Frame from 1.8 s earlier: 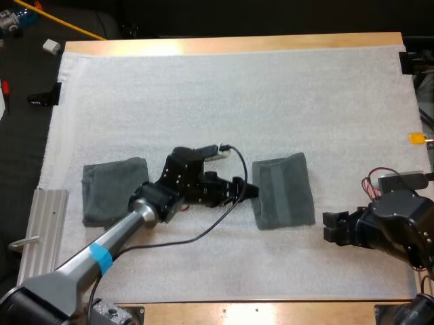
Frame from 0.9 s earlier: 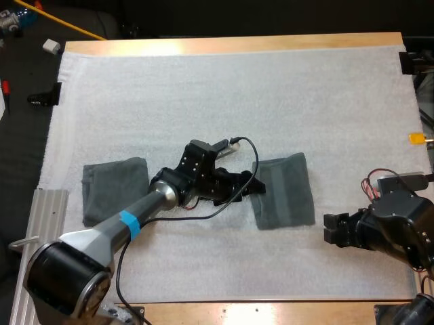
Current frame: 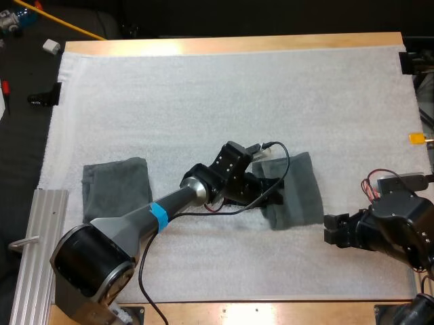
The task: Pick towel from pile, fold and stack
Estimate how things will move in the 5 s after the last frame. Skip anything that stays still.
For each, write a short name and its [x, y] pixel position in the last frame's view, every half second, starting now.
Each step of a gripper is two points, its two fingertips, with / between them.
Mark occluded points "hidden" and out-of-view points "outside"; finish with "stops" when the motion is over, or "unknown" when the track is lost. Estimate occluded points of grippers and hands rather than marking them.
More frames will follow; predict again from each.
folded grey striped towel: [290, 191] [229, 184] [154, 181] [137, 183] [132, 185] [130, 188] stops
left gripper: [282, 199]/[284, 183] [234, 187]/[236, 183] [174, 186]/[176, 183] [146, 185]/[146, 181] [135, 188]/[136, 184] [129, 193]/[131, 187] [134, 195]/[138, 189] [140, 196]/[144, 191] [137, 171]/[140, 166] [141, 171]/[146, 163] [132, 152]/[139, 146]
right gripper: [324, 221]/[325, 236] [324, 221]/[325, 236] [324, 221]/[325, 236] [324, 221]/[325, 236] [323, 222]/[324, 237] [318, 225]/[320, 238] [309, 222]/[311, 231] [300, 219]/[301, 224] [298, 218]/[299, 221] stops

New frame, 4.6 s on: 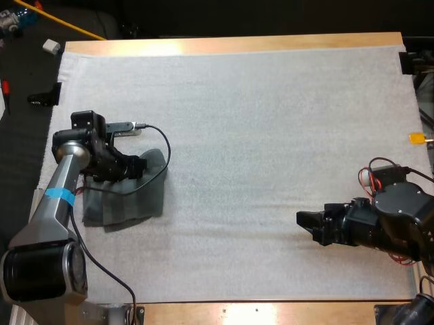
left gripper: [142, 172]/[147, 163] [131, 149]/[138, 143] [132, 158]/[126, 148] [133, 170]/[125, 157] [131, 181]/[122, 168] [126, 209]/[114, 197] [109, 234]/[114, 229] [91, 258]/[114, 260] [75, 275]/[115, 283] [78, 245]/[117, 251] [90, 230]/[127, 236]
right gripper: [296, 217]/[297, 220] [296, 215]/[296, 218] [292, 194]/[298, 209] [339, 154]/[338, 166] [400, 152]/[393, 166] [413, 166]/[403, 195] [419, 197]/[414, 218] [423, 229]/[425, 241] [426, 253]/[433, 257] [418, 229]/[433, 233] [404, 223]/[433, 228]

